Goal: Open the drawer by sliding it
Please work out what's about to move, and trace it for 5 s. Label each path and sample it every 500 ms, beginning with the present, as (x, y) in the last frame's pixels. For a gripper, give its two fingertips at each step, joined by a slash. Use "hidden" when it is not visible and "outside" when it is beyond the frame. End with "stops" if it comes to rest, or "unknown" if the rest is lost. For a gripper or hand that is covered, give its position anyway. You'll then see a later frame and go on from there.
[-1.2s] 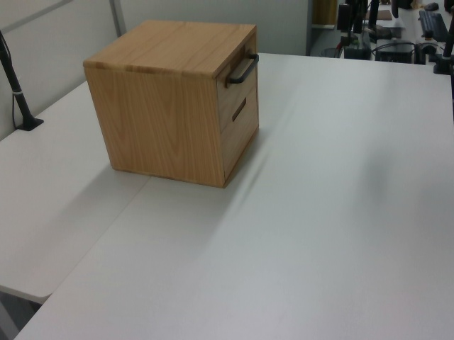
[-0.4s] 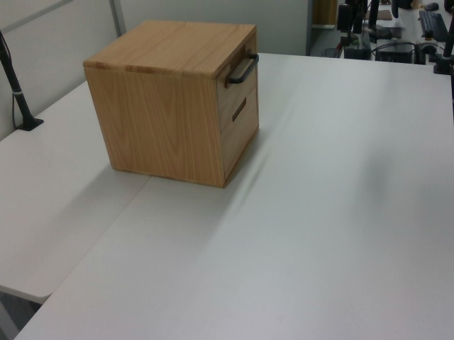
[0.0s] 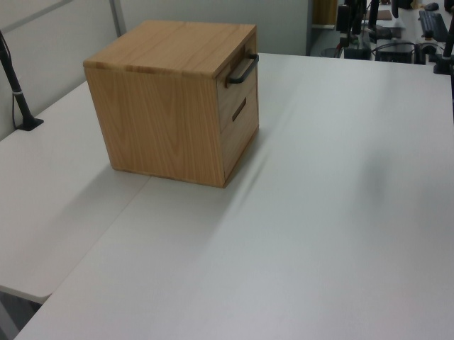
wooden drawer with black handle: (196, 78) (196, 78) (196, 78) (196, 78) (196, 78) (196, 78) (196, 78) (199, 78) (217, 80) (244, 83) (264, 85)
gripper: (356, 34)/(345, 47) (352, 39)/(342, 52) (336, 48)/(313, 53) (296, 52)/(266, 40) (274, 67)/(251, 53) (263, 70)/(247, 60) (255, 75)/(245, 69) (254, 71)/(249, 68) (277, 72)/(273, 70) (309, 75)/(304, 73) (331, 78)/(326, 76)

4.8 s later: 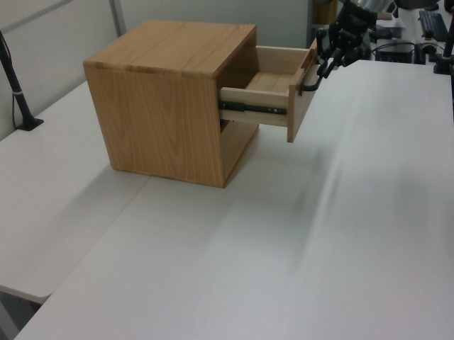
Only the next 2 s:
wooden drawer with black handle: (258, 84) (274, 86) (279, 87) stops
gripper: (324, 77)/(320, 75) (341, 79)/(334, 77) (375, 70)/(348, 69) (373, 51)/(364, 59) (348, 59)/(339, 71)

